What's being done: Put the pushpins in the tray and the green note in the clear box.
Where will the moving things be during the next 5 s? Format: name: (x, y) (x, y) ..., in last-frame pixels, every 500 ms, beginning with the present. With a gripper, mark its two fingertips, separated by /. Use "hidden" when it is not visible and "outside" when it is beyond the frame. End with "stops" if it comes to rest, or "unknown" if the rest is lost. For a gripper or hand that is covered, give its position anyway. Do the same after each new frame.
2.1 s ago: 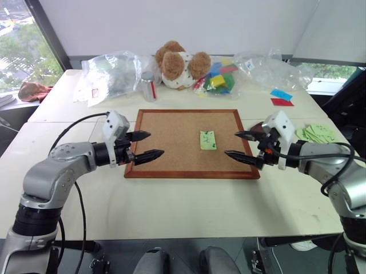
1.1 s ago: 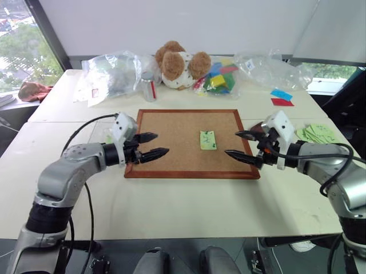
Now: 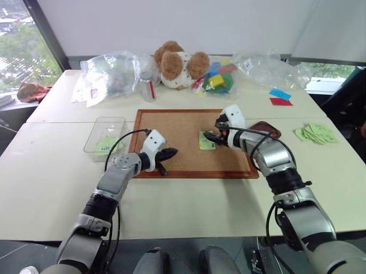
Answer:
green pushpin: (205, 132) (204, 132) (202, 133) (213, 125) (230, 110) (266, 123) (262, 134) (261, 137) hidden (262, 138) (262, 138)
right gripper: (203, 134)/(209, 132) (202, 130)/(206, 128) (200, 133)/(202, 132) (210, 125)/(213, 124) (229, 110)/(231, 109) (265, 123)/(266, 122) (258, 130)/(266, 127) (248, 128)/(262, 124) (217, 137)/(224, 134) (209, 148)/(215, 144) (214, 139)/(217, 138)

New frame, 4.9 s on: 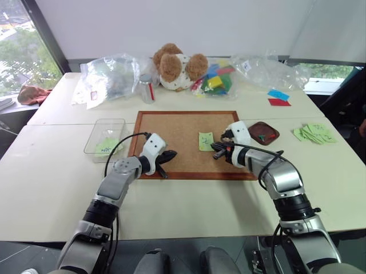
green paper note: (206, 142) (207, 142) (207, 142) (207, 142) (207, 142) (207, 142) (207, 142) (208, 140) (211, 133) (216, 126) (214, 126)
green pushpin: (212, 146) (231, 115) (270, 123) (261, 131) (261, 135) (261, 135) (261, 135) (261, 135) (261, 135) hidden hidden
yellow pushpin: (202, 148) (202, 148) (202, 148) (202, 148) (202, 148) (202, 148) (202, 148) (203, 146) (205, 135) (210, 128) (207, 132)
left gripper: (177, 152)/(174, 151) (177, 153)/(174, 151) (177, 153)/(174, 151) (177, 153)/(174, 152) (178, 154)/(175, 152) (178, 154)/(175, 152) (178, 154)/(175, 152) (178, 154)/(175, 152) (179, 153)/(175, 151) (186, 144)/(179, 140) (203, 112)/(197, 111)
right gripper: (210, 146)/(213, 144) (229, 115)/(232, 114) (269, 122)/(271, 121) (260, 130)/(262, 129) (250, 115)/(269, 109) (227, 128)/(241, 121) (210, 141)/(220, 135) (201, 146)/(203, 144) (204, 135)/(205, 134) (208, 129)/(210, 128) (205, 132)/(207, 130)

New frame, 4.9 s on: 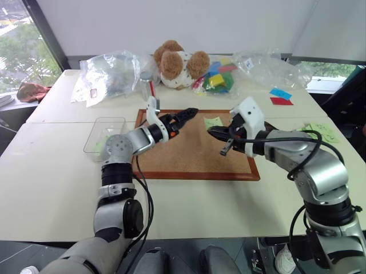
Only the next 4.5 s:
green paper note: (215, 126) (208, 130) (202, 126) (193, 125) (186, 112) (184, 116) (153, 104) (122, 91) (96, 118) (105, 136)
yellow pushpin: (209, 131) (201, 135) hidden hidden hidden hidden hidden hidden hidden hidden
left gripper: (198, 110)/(193, 109) (219, 121)/(213, 120) (211, 127)/(208, 126) (198, 122)/(196, 121) (190, 107)/(188, 107) (189, 112)/(186, 112) (157, 99)/(155, 99) (126, 86)/(123, 86) (95, 116)/(93, 116) (106, 123)/(86, 123)
right gripper: (207, 131)/(209, 130) (199, 136)/(201, 134) (198, 132)/(200, 131) (226, 112)/(229, 111) (269, 118)/(271, 117) (259, 131)/(261, 130) (231, 135)/(236, 122) (202, 139)/(211, 115) (196, 157)/(200, 131) (194, 161)/(200, 134)

